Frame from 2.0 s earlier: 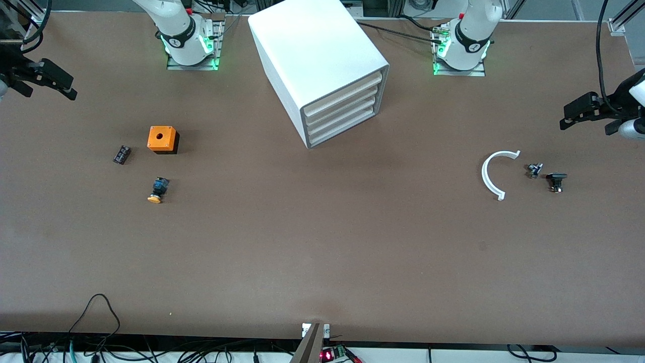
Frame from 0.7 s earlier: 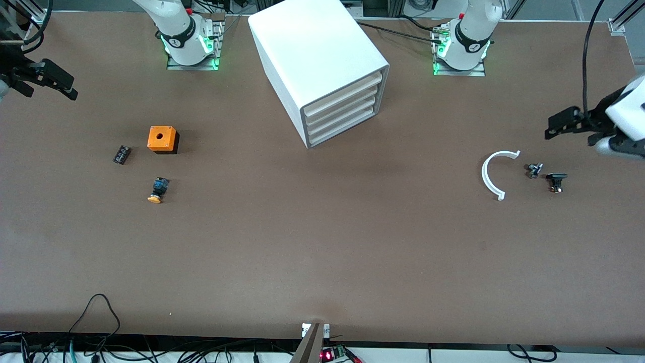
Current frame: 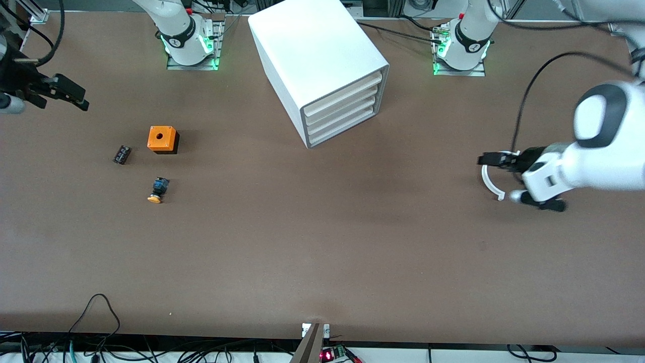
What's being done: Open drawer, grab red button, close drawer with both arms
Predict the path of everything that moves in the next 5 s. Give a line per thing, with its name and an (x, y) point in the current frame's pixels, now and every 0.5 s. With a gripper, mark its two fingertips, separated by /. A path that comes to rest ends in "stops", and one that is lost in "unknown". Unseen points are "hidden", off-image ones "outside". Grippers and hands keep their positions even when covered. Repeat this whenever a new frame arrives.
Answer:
white drawer: (326, 77) (326, 77) (326, 77) (326, 77) (327, 77) (337, 94) (345, 107) (352, 118) stops
red push button with black body: hidden hidden hidden hidden hidden (344, 103) (351, 116) (357, 126) stops
robot's left gripper: (481, 160)/(508, 167) (414, 151)/(430, 159) (372, 123)/(382, 130) (357, 109)/(366, 118) (347, 102)/(353, 108) (359, 118)/(361, 121) (379, 148)/(382, 151) (405, 165)/(416, 174) (490, 173)/(507, 185) (546, 152)/(578, 162) (545, 145)/(583, 150)
robot's right gripper: (46, 105)/(85, 107) (80, 128)/(118, 128) (81, 135)/(119, 134) (81, 137)/(118, 137) (87, 139)/(123, 138) (87, 139)/(123, 138) (86, 139)/(123, 138) (107, 140)/(144, 136) (183, 150)/(220, 136) (265, 143)/(296, 122) (319, 140)/(333, 111)

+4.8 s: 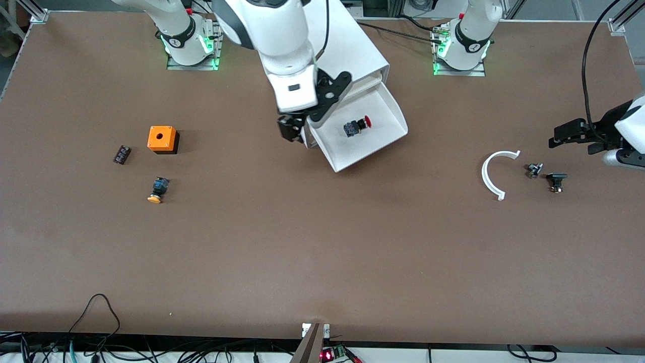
robot's left gripper: (551, 145)/(587, 151) (543, 146)/(581, 149) (540, 148)/(582, 147) (540, 148)/(581, 147) (540, 148)/(581, 147) (540, 149)/(581, 148) (540, 149)/(581, 148) (540, 150)/(581, 149) (537, 152)/(578, 151) (535, 154)/(575, 153) (533, 156)/(573, 155)
robot's right gripper: (299, 141)/(321, 114) (338, 138)/(342, 109) (353, 137)/(349, 108) (350, 142)/(344, 114) (351, 141)/(345, 114) (351, 144)/(345, 117) (351, 145)/(345, 119) (352, 143)/(346, 122) (351, 140)/(348, 128) (357, 136)/(354, 125) (357, 141)/(358, 129)

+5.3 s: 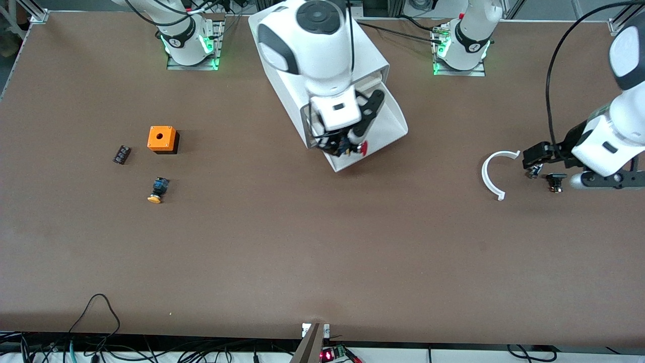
white drawer: (352, 118) (352, 118) (349, 113) (345, 108) (341, 100) (327, 77) stops
red push button with black body: (353, 147) (261, 199) (237, 200) (214, 200) (196, 199) stops
robot's left gripper: (524, 166)/(563, 165) (471, 185)/(504, 181) (404, 184)/(429, 173) (373, 165)/(395, 151) (352, 142)/(375, 132) (335, 122)/(360, 115) (355, 145)/(378, 134) (420, 179)/(446, 167) (509, 168)/(546, 165) (546, 159)/(587, 158) (549, 158)/(591, 158)
robot's right gripper: (335, 156)/(342, 144) (245, 191)/(260, 187) (179, 193)/(193, 193) (191, 190)/(204, 189) (187, 187)/(201, 187) (166, 186)/(196, 187) (156, 185)/(188, 187) (156, 185)/(188, 187) (131, 184)/(166, 187) (84, 169)/(123, 176) (57, 141)/(96, 150)

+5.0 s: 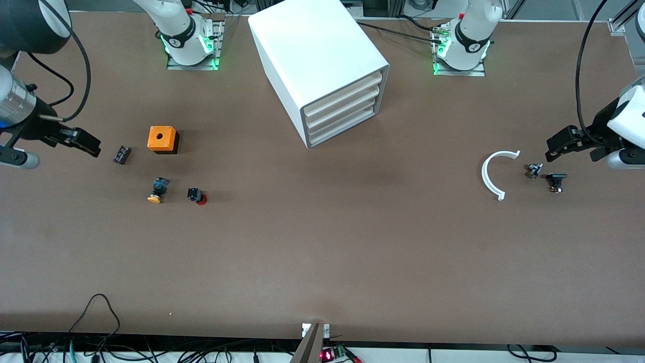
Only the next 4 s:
robot's right gripper: (57, 143)/(96, 153) (42, 117)/(84, 126) (31, 103)/(74, 109) (36, 92)/(78, 96) (49, 91)/(91, 94) stops

